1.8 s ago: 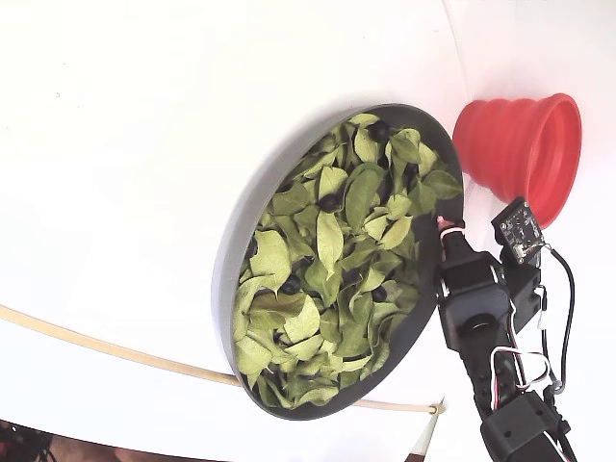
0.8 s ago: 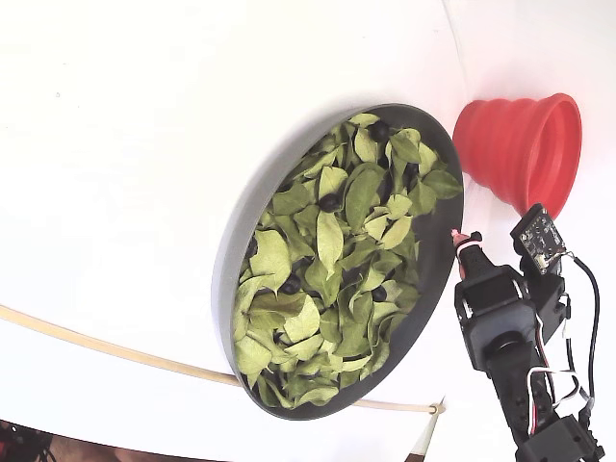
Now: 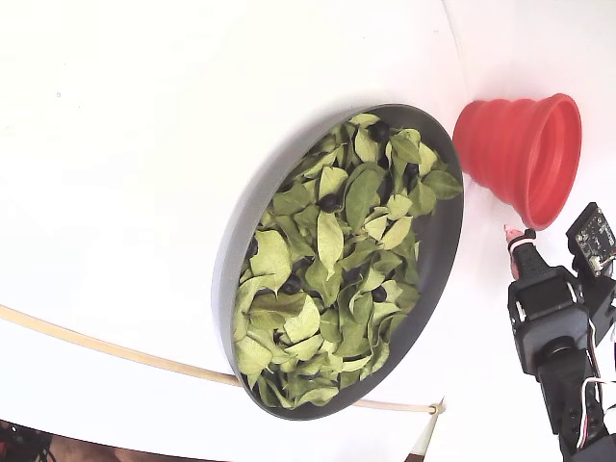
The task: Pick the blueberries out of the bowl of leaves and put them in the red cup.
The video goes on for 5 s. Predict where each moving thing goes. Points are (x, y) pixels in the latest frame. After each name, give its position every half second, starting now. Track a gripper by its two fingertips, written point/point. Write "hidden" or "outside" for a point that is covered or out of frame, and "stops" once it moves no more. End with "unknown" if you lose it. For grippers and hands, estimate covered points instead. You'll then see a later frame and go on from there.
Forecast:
gripper: (519, 249)/(518, 245) (553, 232)/(552, 228) (576, 214)/(575, 210) (576, 201)/(576, 196) (572, 199)/(570, 182) (560, 208)/(558, 192) (570, 219)/(569, 203) (554, 234)/(552, 218) (511, 253)/(508, 238) (524, 261)/(521, 246) (484, 283)/(480, 269)

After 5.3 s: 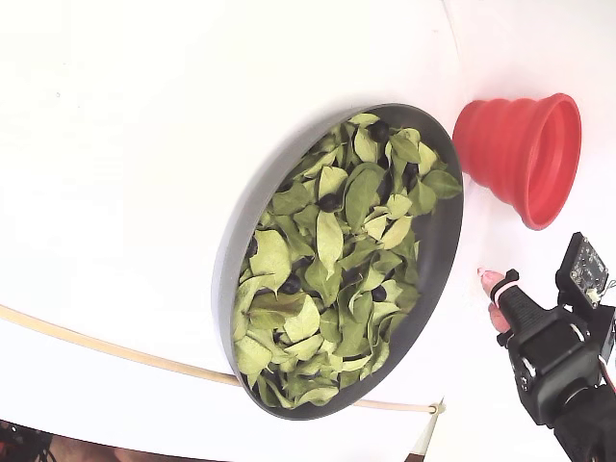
gripper: (491, 297)/(488, 284) (462, 327)/(458, 314) (467, 332)/(464, 319) (450, 329)/(446, 315) (427, 328)/(422, 314) (412, 321)/(406, 307) (400, 316)/(395, 303) (392, 311)/(387, 298) (389, 302)/(384, 289) (383, 299)/(378, 287) (381, 298)/(377, 286)

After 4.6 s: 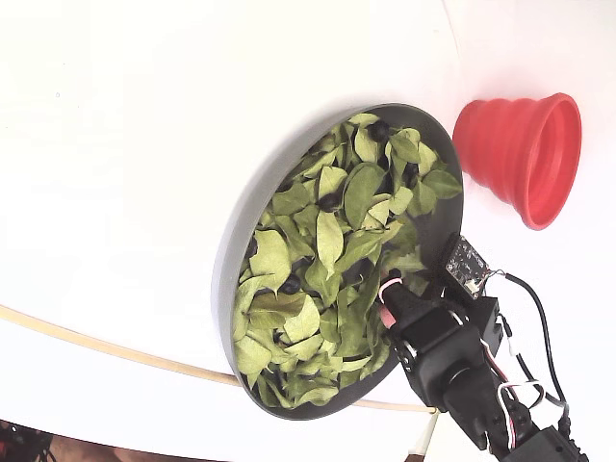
dark blueberry: hidden hidden hidden (386, 290) (383, 295) (394, 293) (410, 289) (441, 282) (474, 273) (494, 263) (527, 247)
gripper: (382, 299)/(378, 287) (382, 297)/(377, 285) (379, 298)/(376, 287) (372, 301)/(371, 297) (369, 307)/(367, 303) (383, 299)/(382, 296) (412, 291)/(411, 287) (449, 281)/(448, 278) (482, 272)/(481, 269) (493, 267)/(492, 263) (533, 246)/(533, 242)

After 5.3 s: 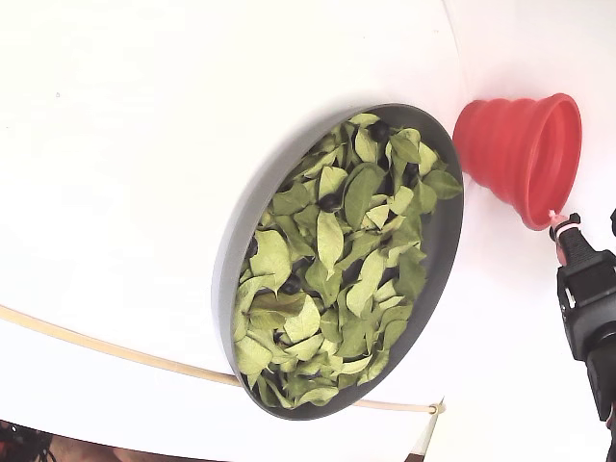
dark blueberry: (557, 232) (561, 218) hidden hidden hidden hidden hidden hidden hidden hidden hidden
gripper: (562, 233)/(561, 229) (572, 219)/(571, 215) (568, 205)/(568, 201) (565, 201)/(562, 186) (549, 192)/(545, 178) (553, 185)/(549, 171) (531, 183)/(527, 170) (484, 188)/(478, 176) (462, 186)/(455, 175) (457, 181)/(451, 170) (418, 179)/(411, 169)

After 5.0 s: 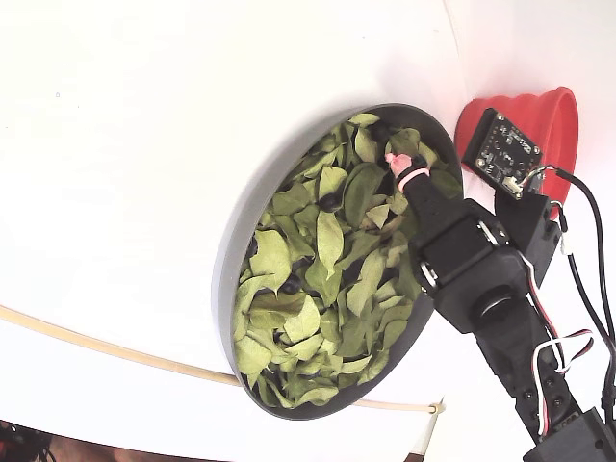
gripper: (418, 179)/(411, 169) (403, 172)/(395, 162) (401, 156)/(394, 145) (397, 149)/(390, 138) (401, 141)/(394, 131) (387, 143)/(379, 132) (385, 142)/(380, 136) (386, 143)/(382, 138) (384, 152)/(380, 147) (405, 151)/(401, 146) (434, 156)/(431, 151)

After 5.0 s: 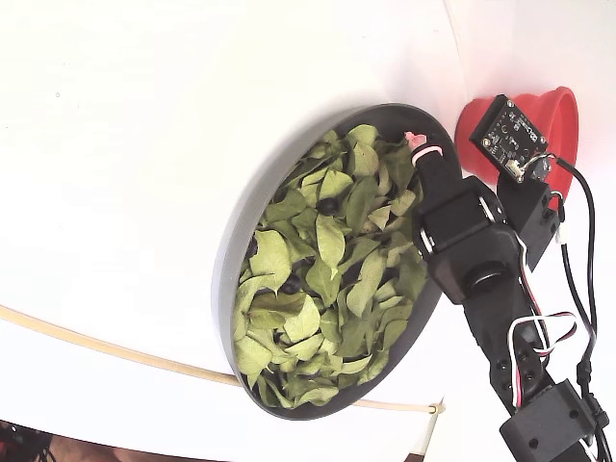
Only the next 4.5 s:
gripper: (434, 156)/(431, 151) (480, 166)/(477, 160) (521, 178)/(519, 173) (543, 196)/(542, 191) (593, 197)/(592, 191) (574, 196)/(573, 190) (573, 193)/(572, 187) (573, 192)/(570, 176) (570, 193)/(567, 177) (577, 204)/(575, 189)

